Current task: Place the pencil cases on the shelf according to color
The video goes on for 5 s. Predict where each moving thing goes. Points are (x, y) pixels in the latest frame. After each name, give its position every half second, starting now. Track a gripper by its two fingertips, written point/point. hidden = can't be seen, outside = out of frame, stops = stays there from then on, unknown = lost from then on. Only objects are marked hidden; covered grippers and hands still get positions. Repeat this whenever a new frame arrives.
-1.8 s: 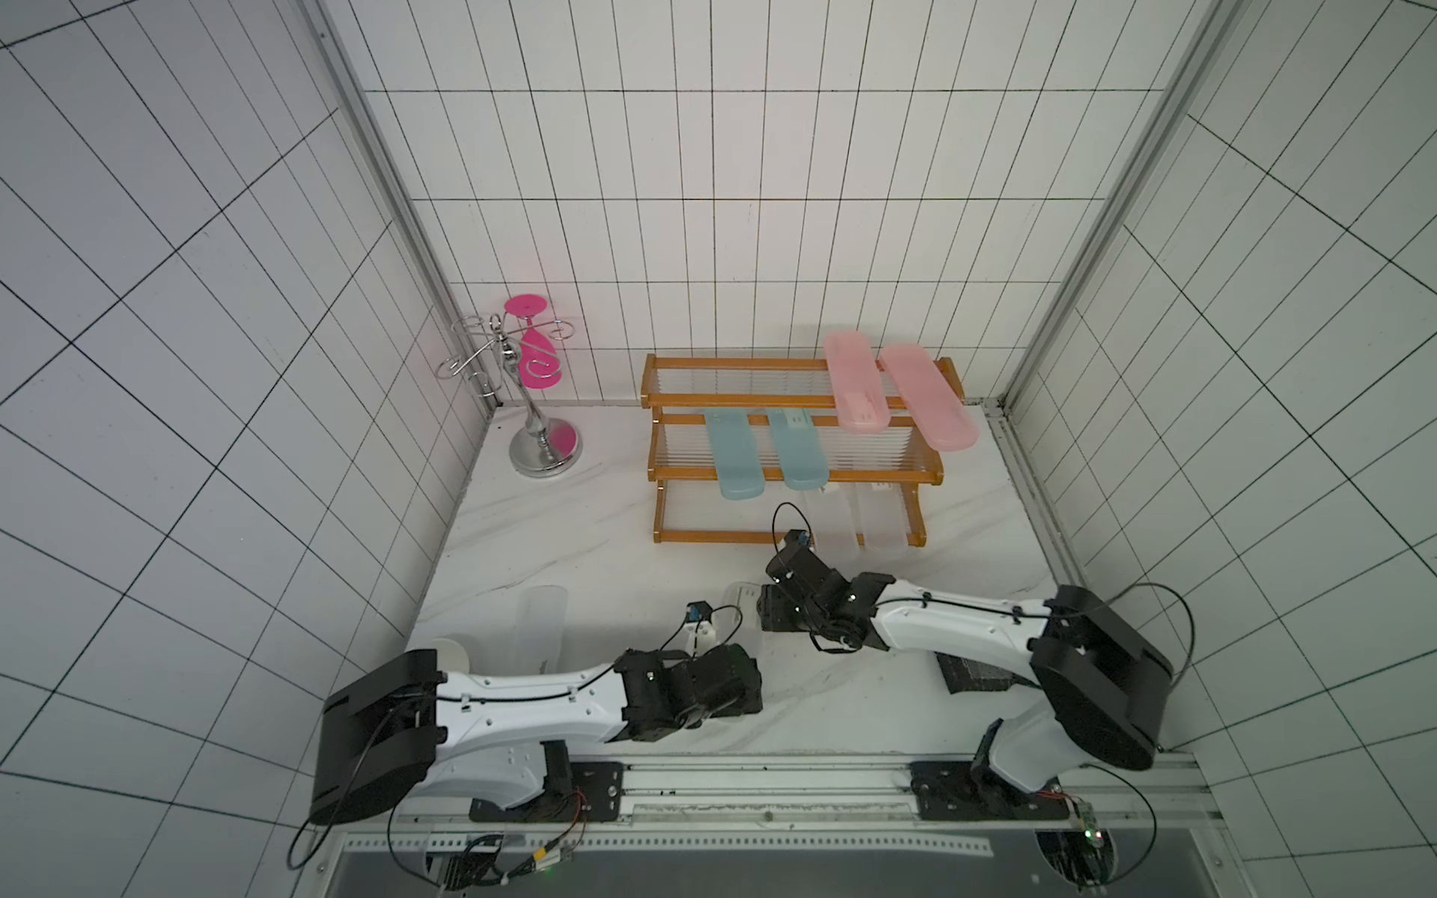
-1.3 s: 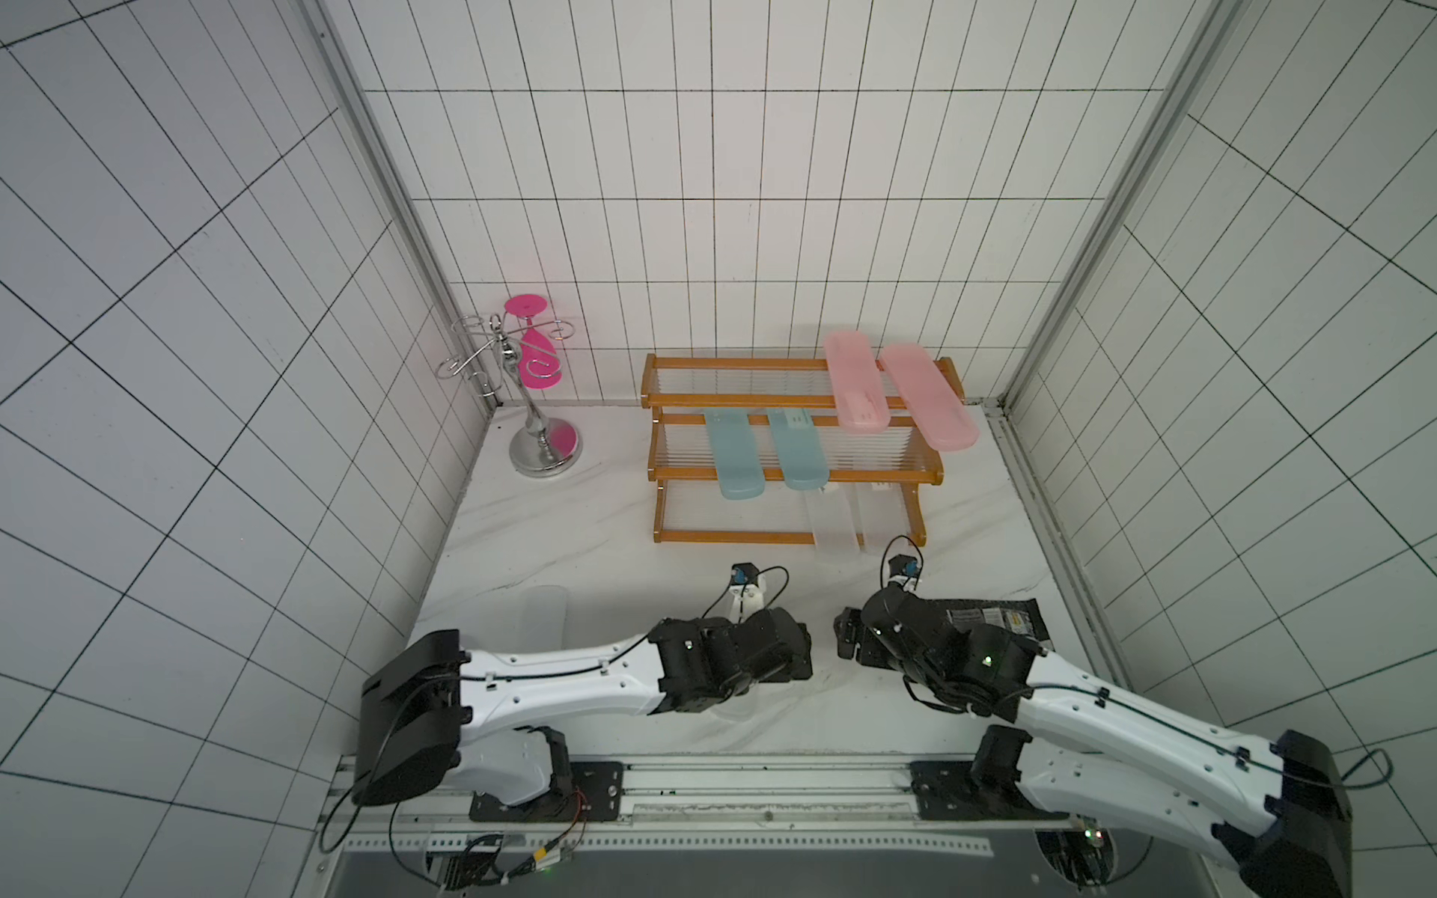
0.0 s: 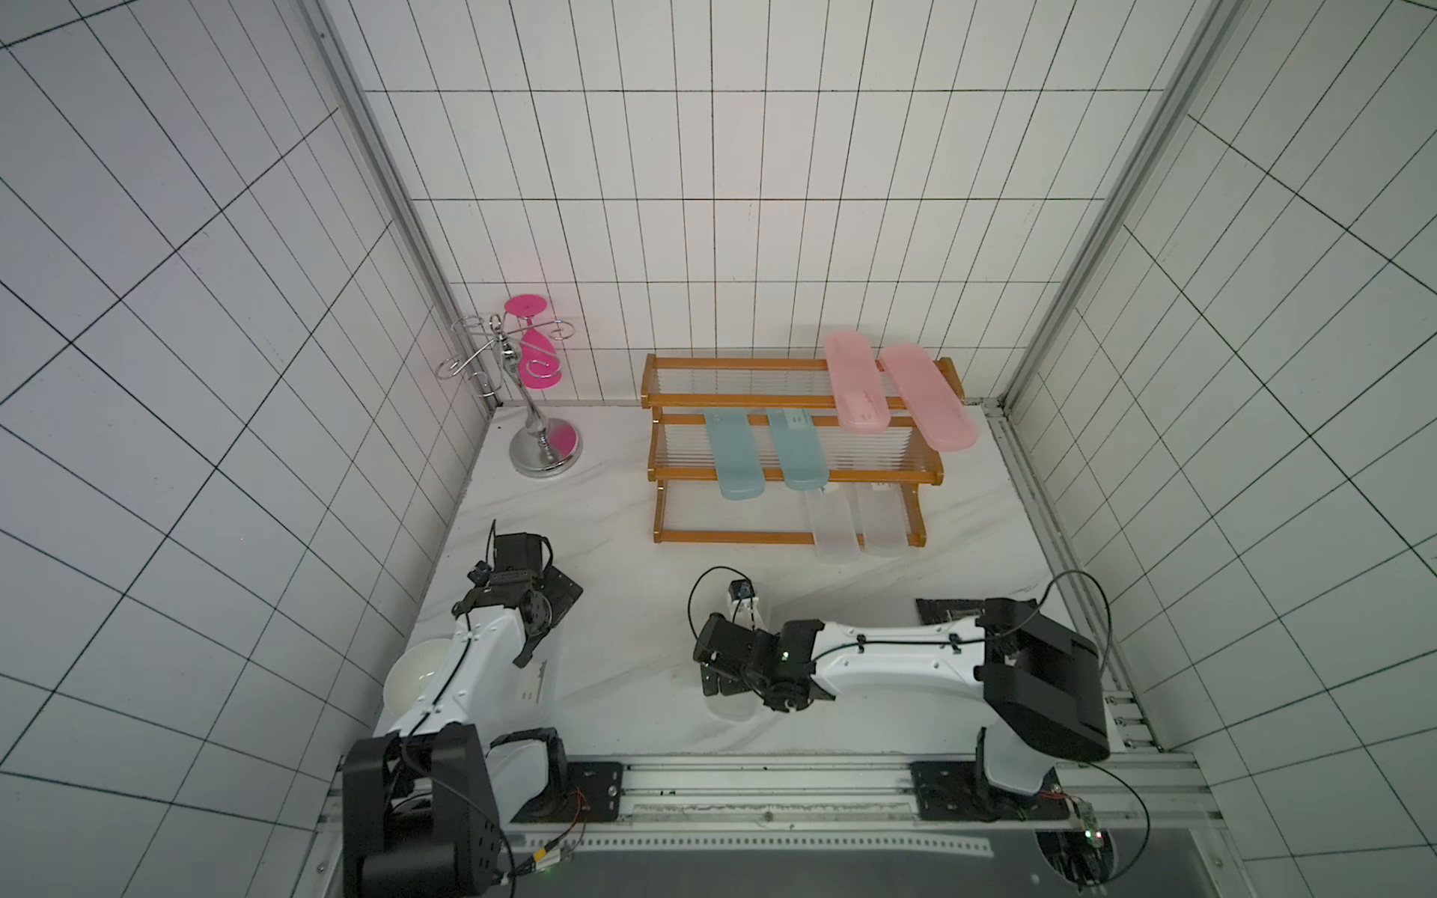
frosted clear pencil case: (736, 651) (736, 651) (736, 651) (736, 651) (736, 651) (736, 651) (736, 651) (741, 651) (751, 651) (767, 651) (768, 651)
clear pencil case with label: (534, 651) (534, 651) (534, 651) (534, 651) (539, 651) (564, 652) (588, 653) (596, 655) stops
robot's left gripper: (528, 642)/(565, 594) (570, 629)/(608, 586) (522, 643)/(554, 590) (542, 620)/(573, 571) (520, 619)/(550, 566) (514, 631)/(541, 578) (564, 631)/(596, 583) (567, 615)/(609, 572) (569, 631)/(616, 592) stops
robot's right gripper: (706, 664)/(763, 654) (742, 667)/(800, 659) (738, 674)/(795, 660) (733, 682)/(789, 665) (738, 671)/(794, 656) (736, 679)/(792, 660) (736, 676)/(792, 658) (719, 669)/(777, 653) (710, 683)/(768, 669) (750, 689)/(810, 682) (745, 702)/(803, 699)

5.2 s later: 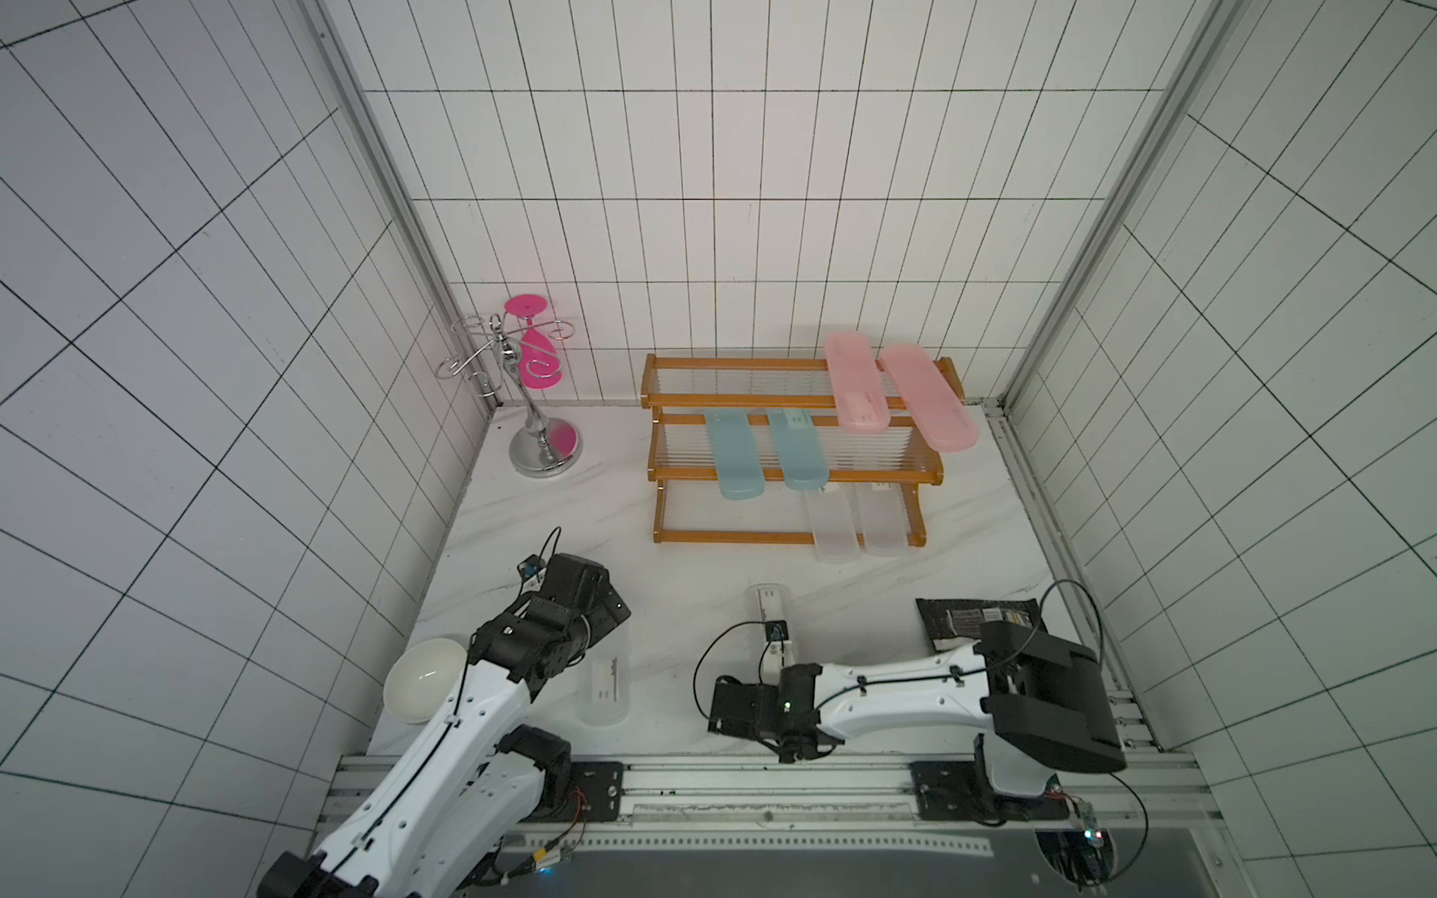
frosted clear pencil case: (768, 651) (777, 604) (786, 548) (775, 524) (769, 508) stops
clear pencil case with label: (602, 656) (602, 656) (602, 656) (602, 656) (602, 656) (602, 656) (602, 656) (631, 652) (665, 634) stops
robot's left gripper: (566, 640)/(615, 601) (564, 633)/(613, 594) (572, 621)/(619, 583) (573, 627)/(621, 590) (577, 630)/(625, 595) (577, 642)/(625, 607) (574, 659)/(623, 623) (604, 665)/(654, 633) (632, 622)/(683, 592) (563, 620)/(611, 580) (559, 620)/(608, 580)
robot's right gripper: (753, 705)/(799, 702) (759, 661)/(807, 656) (767, 608)/(811, 603) (763, 575)/(805, 572) (751, 552)/(792, 550) (741, 542)/(793, 540) (747, 564)/(805, 564) (763, 622)/(825, 615) (757, 643)/(817, 627) (720, 675)/(767, 639) (690, 675)/(732, 634)

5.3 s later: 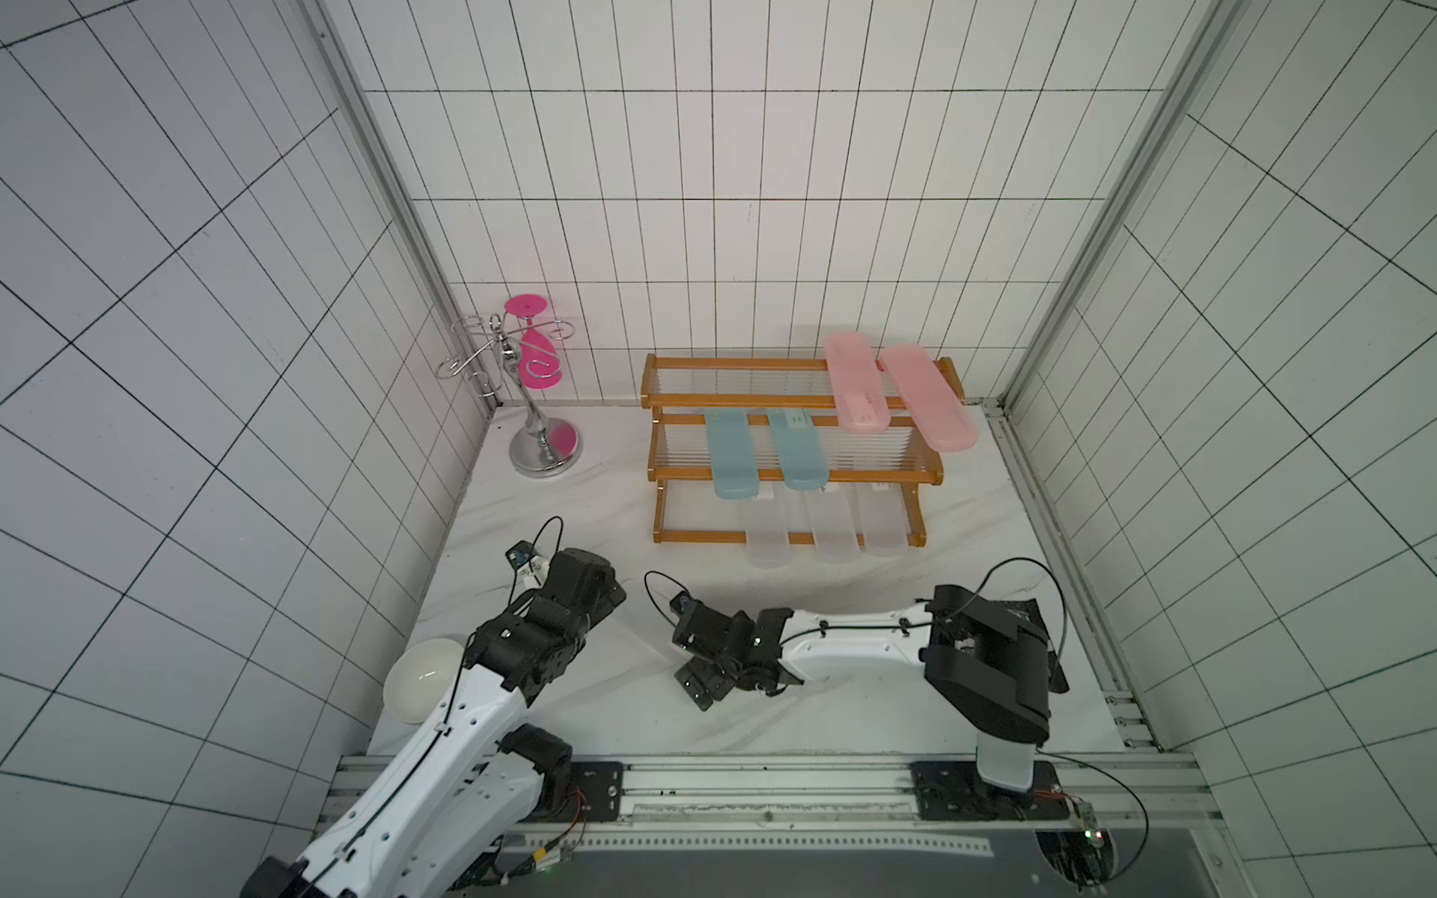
clear pencil case with label: (671, 638) (681, 632) (708, 582) (710, 545) (704, 521) (702, 510) stops
robot's left gripper: (555, 618)/(604, 578) (546, 612)/(597, 572) (544, 599)/(596, 560) (546, 586)/(599, 548) (544, 576)/(599, 540) (542, 573)/(597, 538) (535, 572)/(591, 537) (528, 538)/(589, 511) (531, 520)/(588, 496) (520, 532)/(574, 510) (535, 524)/(588, 510)
robot's right gripper: (687, 682)/(728, 639) (688, 672)/(720, 640) (714, 631)/(755, 608) (721, 605)/(763, 593) (694, 573)/(734, 569) (689, 536)/(727, 537) (677, 537)/(730, 537) (733, 541)/(794, 536) (934, 517)/(1003, 528) (964, 529)/(1027, 546) (959, 514)/(1018, 530)

